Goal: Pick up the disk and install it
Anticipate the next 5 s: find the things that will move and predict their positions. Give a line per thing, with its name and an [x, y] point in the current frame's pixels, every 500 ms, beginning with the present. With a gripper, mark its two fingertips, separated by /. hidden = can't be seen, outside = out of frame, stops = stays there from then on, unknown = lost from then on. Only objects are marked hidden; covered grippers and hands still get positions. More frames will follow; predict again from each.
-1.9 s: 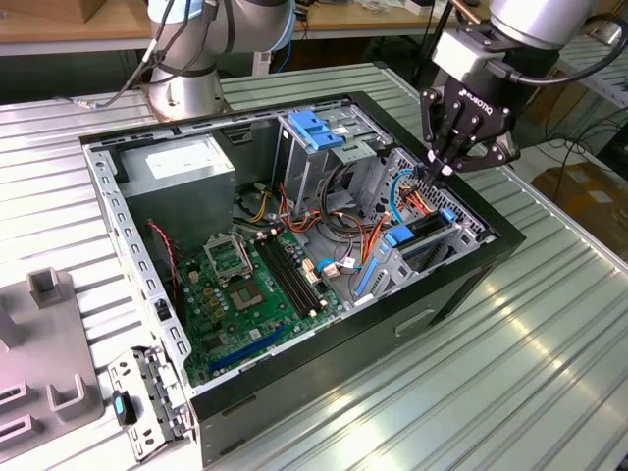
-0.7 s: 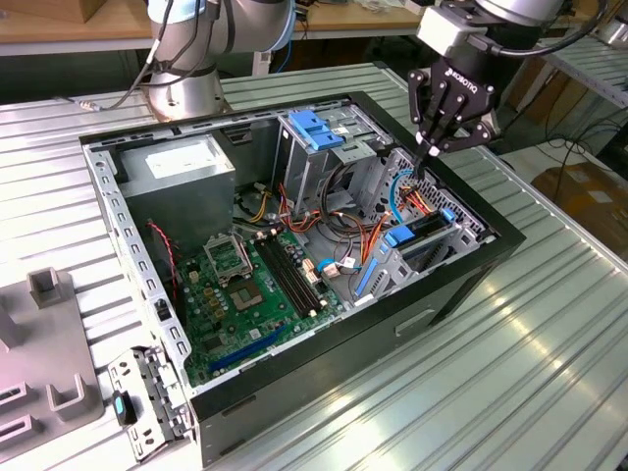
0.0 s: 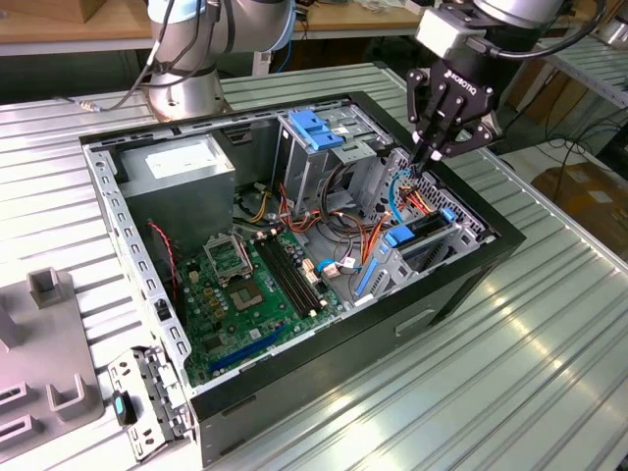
gripper: [419, 162]/[422, 165] [416, 160]/[423, 168] [416, 158]/[424, 166] [415, 166]/[419, 169] [421, 177]/[426, 180] [421, 179]/[426, 182] stops

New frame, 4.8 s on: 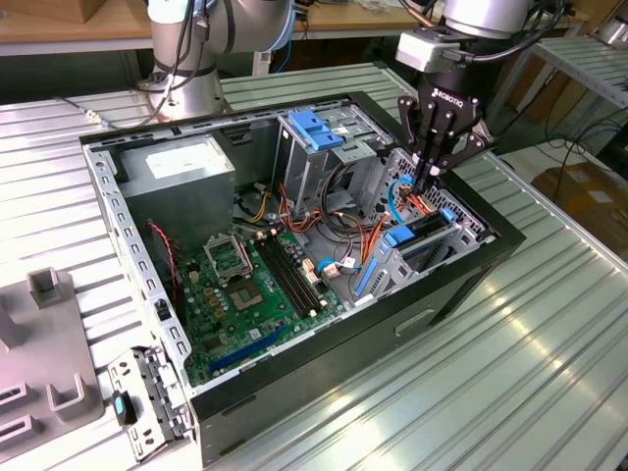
gripper: [421, 182]/[425, 185] [421, 182]/[425, 185] [421, 182]/[425, 185] [420, 185]/[424, 188] [425, 192]/[429, 194] [429, 197]/[433, 200] stops

